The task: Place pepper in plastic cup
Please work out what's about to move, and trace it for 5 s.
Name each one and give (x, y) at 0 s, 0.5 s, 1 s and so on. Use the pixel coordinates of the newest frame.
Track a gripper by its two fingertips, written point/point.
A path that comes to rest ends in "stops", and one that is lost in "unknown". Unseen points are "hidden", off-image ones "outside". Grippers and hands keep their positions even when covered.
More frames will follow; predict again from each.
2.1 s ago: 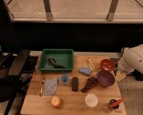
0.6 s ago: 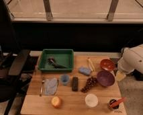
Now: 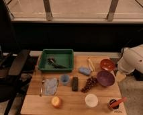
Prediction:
robot's right gripper: (116, 80)/(118, 64) (117, 84)/(119, 68) (120, 91)/(121, 76) (122, 100)/(123, 84) (120, 103)/(120, 88) (118, 102)/(118, 93) (120, 99)/(120, 96) (123, 99)/(122, 87) (123, 97)/(123, 81) (124, 99)/(122, 83) (123, 109)/(120, 93)

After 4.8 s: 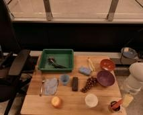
red pepper: (118, 104) (118, 104) (118, 104) (119, 102) (118, 91) (112, 77) (95, 73) (82, 75) (81, 74) (80, 74) (75, 75)
shiny metal cup: (114, 107) (114, 107) (114, 107) (114, 105) (113, 99) stops
robot's right gripper: (123, 105)/(121, 90) (124, 110)/(121, 95) (123, 108)/(121, 99) (122, 103)/(121, 100) (125, 94)/(125, 91) (121, 78)/(121, 75) (102, 75)/(101, 72) (87, 76)/(87, 73) (87, 76)/(87, 73) (85, 74)/(84, 71) (79, 74)/(77, 71)

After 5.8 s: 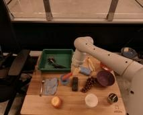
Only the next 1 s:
robot's right gripper: (73, 75)/(72, 73) (74, 79)/(69, 71) (75, 81)/(68, 70)

